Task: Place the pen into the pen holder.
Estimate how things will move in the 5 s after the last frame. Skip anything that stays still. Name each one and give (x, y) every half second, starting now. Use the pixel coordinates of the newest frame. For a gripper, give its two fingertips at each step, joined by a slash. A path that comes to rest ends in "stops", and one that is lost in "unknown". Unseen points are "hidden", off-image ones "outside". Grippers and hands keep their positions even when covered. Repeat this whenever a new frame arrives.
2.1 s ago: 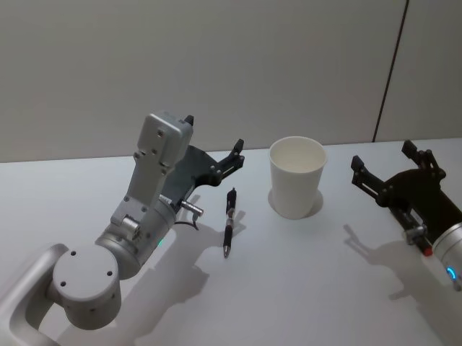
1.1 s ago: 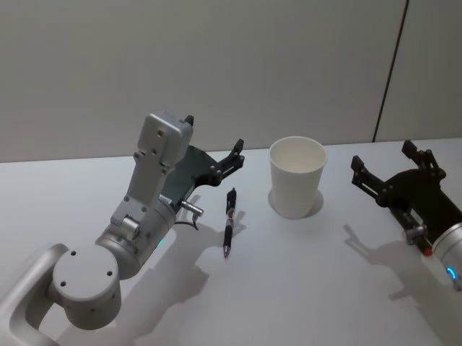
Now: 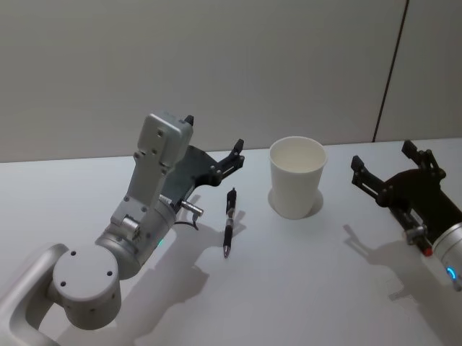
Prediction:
robot's right gripper: (355, 160)/(404, 144) (355, 160)/(404, 144) (355, 160)/(404, 144) (356, 160)/(404, 146) (382, 153)/(428, 143) (391, 153)/(436, 141) (380, 169)/(424, 156) (374, 180)/(417, 168) (369, 189)/(412, 179) (367, 193)/(409, 184) (366, 196)/(408, 188)

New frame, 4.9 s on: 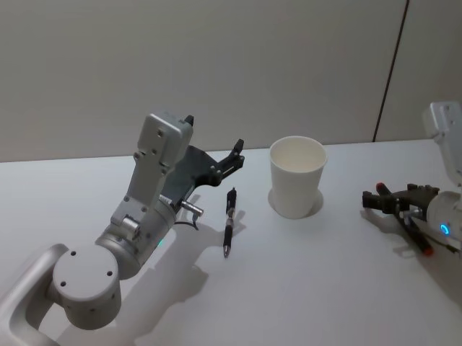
black marker with red ends: (404, 219) (404, 219) (404, 219) (403, 219) (399, 215) (397, 208) (394, 183) (393, 142) (385, 122) (355, 104) (319, 80)
robot's right gripper: (366, 195)/(408, 187) (363, 198)/(405, 190) (366, 197)/(399, 190) (376, 195)/(389, 193) (379, 195)/(387, 193) (377, 190)/(386, 189) (372, 155)/(381, 153) (373, 111)/(382, 108) (368, 88)/(378, 86) (340, 72)/(349, 69) (296, 44)/(306, 41)

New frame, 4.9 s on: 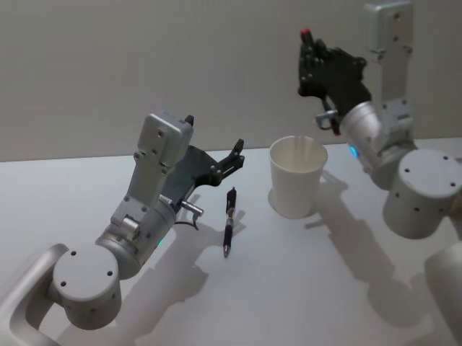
black marker with red ends: (322, 82) (307, 73) (316, 66) (304, 77) (292, 88) (286, 107) (286, 123) (285, 136) (290, 148) (301, 157) (305, 172)
white cup pen holder: (297, 177) (297, 177) (297, 177) (297, 177) (297, 177) (297, 177) (297, 177) (298, 178) (302, 185) (307, 190) (311, 191)
robot's right gripper: (305, 47)/(315, 44) (291, 36)/(301, 33) (299, 28)/(310, 25) (290, 35)/(300, 32) (275, 52)/(285, 49) (269, 71)/(279, 68) (269, 88)/(278, 85) (266, 103)/(275, 99) (272, 116)/(281, 112) (285, 125)/(294, 121) (279, 129)/(307, 119)

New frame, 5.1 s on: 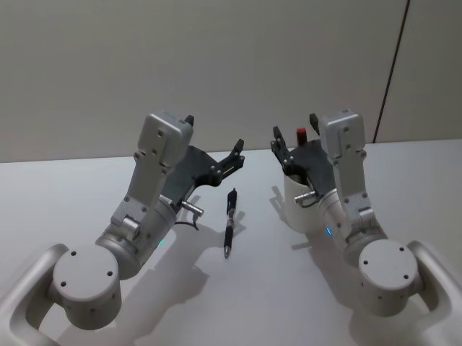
robot's left gripper: (191, 121)/(238, 145) (191, 121)/(238, 145) (191, 121)/(238, 145) (191, 121)/(238, 145) (191, 121)/(238, 145) (191, 121)/(238, 145) (191, 121)/(238, 145) (191, 121)/(238, 145) (191, 121)/(238, 145) (191, 122)/(238, 146) (192, 139)/(238, 159)
robot's right gripper: (277, 130)/(309, 118) (287, 126)/(335, 109) (306, 129)/(351, 112) (313, 130)/(357, 113) (312, 130)/(356, 113) (303, 126)/(347, 109) (324, 134)/(366, 119) (385, 136)/(429, 125) (410, 136)/(455, 125) (417, 136)/outside (419, 135)/outside

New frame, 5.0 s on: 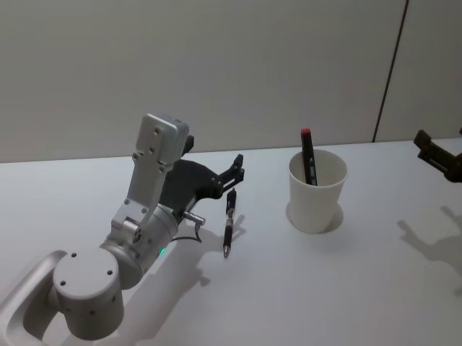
robot's left gripper: (192, 139)/(238, 159) (199, 165)/(244, 182) (201, 185)/(245, 203) (206, 197)/(250, 215) (207, 208)/(249, 227) (205, 216)/(247, 235) (205, 221)/(247, 241) (206, 225)/(248, 244) (209, 227)/(248, 244) (218, 231)/(239, 241) (224, 236)/(230, 238)

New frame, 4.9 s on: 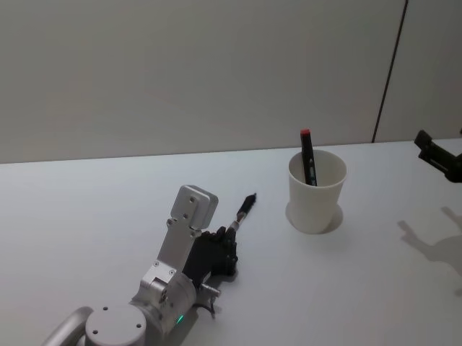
black and silver ballpoint pen: (237, 222) (237, 222) (236, 222) (227, 199) (215, 156) (204, 98) (201, 73) (222, 76) (230, 76) (232, 74) (232, 72)
robot's left gripper: (224, 235)/(230, 238) (224, 236)/(230, 238) (224, 235)/(230, 238) (215, 216)/(222, 218) (203, 172)/(210, 174) (191, 117)/(199, 119) (186, 90)/(194, 93) (208, 99)/(215, 102) (215, 98)/(223, 102) (215, 95)/(223, 99) (214, 94)/(222, 98)
robot's right gripper: (420, 136)/outside (420, 136)/outside (420, 136)/outside (420, 136)/outside (420, 136)/outside (420, 136)/outside (413, 129)/(457, 120) (374, 97)/(411, 91) (323, 53)/(351, 55) (293, 36)/(318, 42) (301, 73)/(330, 73)

